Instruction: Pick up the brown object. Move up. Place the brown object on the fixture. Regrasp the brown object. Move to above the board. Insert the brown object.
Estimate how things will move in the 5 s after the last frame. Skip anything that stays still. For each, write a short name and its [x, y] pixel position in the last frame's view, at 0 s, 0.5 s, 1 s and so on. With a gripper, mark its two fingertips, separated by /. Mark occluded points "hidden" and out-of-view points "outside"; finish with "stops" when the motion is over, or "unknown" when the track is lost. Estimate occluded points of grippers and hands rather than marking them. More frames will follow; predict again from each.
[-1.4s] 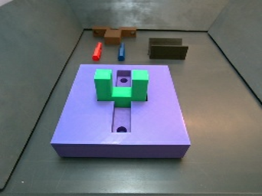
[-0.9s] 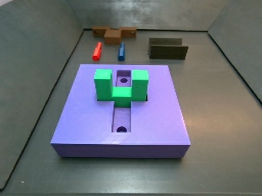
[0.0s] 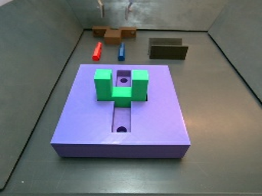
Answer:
brown T-shaped block: [114, 34] [114, 34] [114, 34] [114, 34] [114, 34] [114, 35] [114, 35] [114, 35] [114, 33] [118, 27] [123, 22]
gripper: [126, 18]/[103, 16] [128, 30]/[107, 28] [123, 36]/[102, 34] [123, 40]/[102, 38] [122, 42]/[101, 40] [117, 42]/[108, 41] [118, 41]/[109, 40] [117, 42]/[108, 41] [116, 35]/[107, 35] [117, 29]/[107, 29] [126, 27]/[116, 27]

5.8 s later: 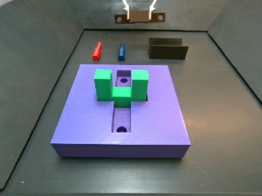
brown T-shaped block: [140, 17] [149, 14] [156, 14] [164, 24] [169, 32] [170, 36] [168, 39] [166, 41] stops
gripper: [144, 19]/[133, 19] [157, 8]/[145, 9] [164, 9]/[151, 9] [171, 20]/[158, 20] [180, 29]/[167, 29] [178, 34]/[166, 35] [176, 37]/[164, 38] [182, 34]/[155, 34] [195, 10]/[163, 10] [203, 5]/[171, 5] [198, 6]/[168, 4]

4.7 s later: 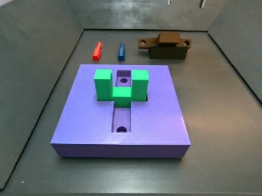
gripper: [200, 6]/[169, 4] [199, 4]/[169, 3] [202, 1]/[172, 1] [196, 8]/[167, 9] [189, 21]/[162, 21] [184, 27]/[157, 27] [181, 30]/[155, 30] [179, 34]/[154, 33] [178, 41]/[153, 40] [173, 41]/[158, 41] [170, 42]/[158, 41]

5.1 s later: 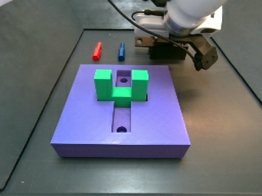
brown T-shaped block: [163, 40] [164, 38] [167, 33] hidden hidden hidden hidden hidden hidden hidden hidden
gripper: [169, 41]/[158, 41] [171, 41]/[159, 41] [172, 39]/[161, 39] outside outside outside outside outside outside outside outside

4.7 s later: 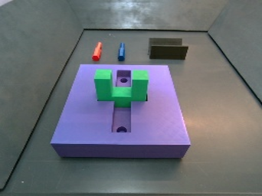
brown T-shaped block: hidden hidden hidden [138, 11] [135, 24] [130, 41] [123, 55] [122, 67] [122, 80] [121, 89] [120, 92]
gripper: outside outside outside outside outside [129, 23]/[125, 16] [122, 36]/[124, 27] [122, 49]/[124, 39] [121, 65]/[123, 54] [120, 75]/[122, 64] [120, 78]/[122, 67]

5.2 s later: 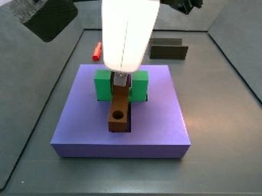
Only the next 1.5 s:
brown T-shaped block: [120, 92] [122, 92] [124, 96] [124, 98]
gripper: [120, 78]/[122, 67] [124, 77]/[125, 66] [124, 83]/[125, 71] [124, 86]/[125, 74]

